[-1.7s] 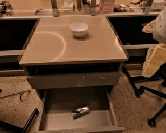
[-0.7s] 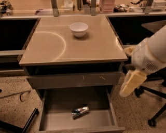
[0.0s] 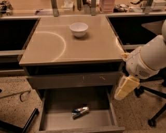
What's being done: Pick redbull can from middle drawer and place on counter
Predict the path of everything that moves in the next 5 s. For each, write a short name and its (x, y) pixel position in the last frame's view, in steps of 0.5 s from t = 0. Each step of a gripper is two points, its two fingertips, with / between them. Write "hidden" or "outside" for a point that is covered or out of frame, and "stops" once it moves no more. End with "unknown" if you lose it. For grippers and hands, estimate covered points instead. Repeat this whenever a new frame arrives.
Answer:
white gripper with yellow padded fingers: (117, 98)/(121, 55) (102, 107)/(107, 69) (94, 112)/(100, 76) (90, 115)/(95, 81) (86, 118)/(91, 86) (86, 119)/(91, 88) (86, 119)/(91, 91) (86, 118)/(91, 92) (87, 118)/(92, 93) (85, 119)/(89, 95) (84, 120)/(87, 96)

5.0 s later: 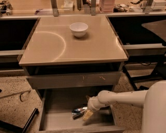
silver and blue Red Bull can: (80, 112) (80, 112) (80, 112) (80, 112) (80, 112) (80, 111) (79, 109) (79, 108) (71, 104) (61, 97) (56, 91)
white gripper with yellow padded fingers: (84, 120)/(87, 96) (83, 121)/(85, 97) (82, 122)/(84, 98) (81, 121)/(82, 101) (80, 116)/(80, 105) (80, 114)/(81, 105) (80, 114)/(80, 104) (80, 114)/(80, 103) (73, 109)/(72, 98) (64, 102)/(63, 90) (59, 96)/(58, 83)

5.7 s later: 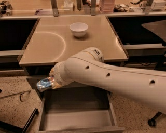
silver and blue Red Bull can: (48, 83) (62, 62) (75, 50) (84, 45) (84, 46) (84, 47) (84, 47) (85, 45) stops
white gripper with yellow padded fingers: (53, 88)/(50, 74) (66, 67)/(64, 53) (78, 55)/(78, 43) (85, 51)/(86, 39) (85, 51)/(85, 40) (84, 52)/(85, 41) (84, 52)/(85, 40) (84, 52)/(88, 34) (84, 53)/(89, 29) (85, 55)/(90, 28) (85, 55)/(91, 27)

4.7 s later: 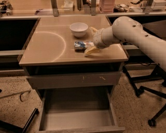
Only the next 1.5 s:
white gripper with yellow padded fingers: (85, 55)/(90, 28) (88, 55)/(93, 23) (95, 53)/(101, 12) (105, 47)/(112, 3)

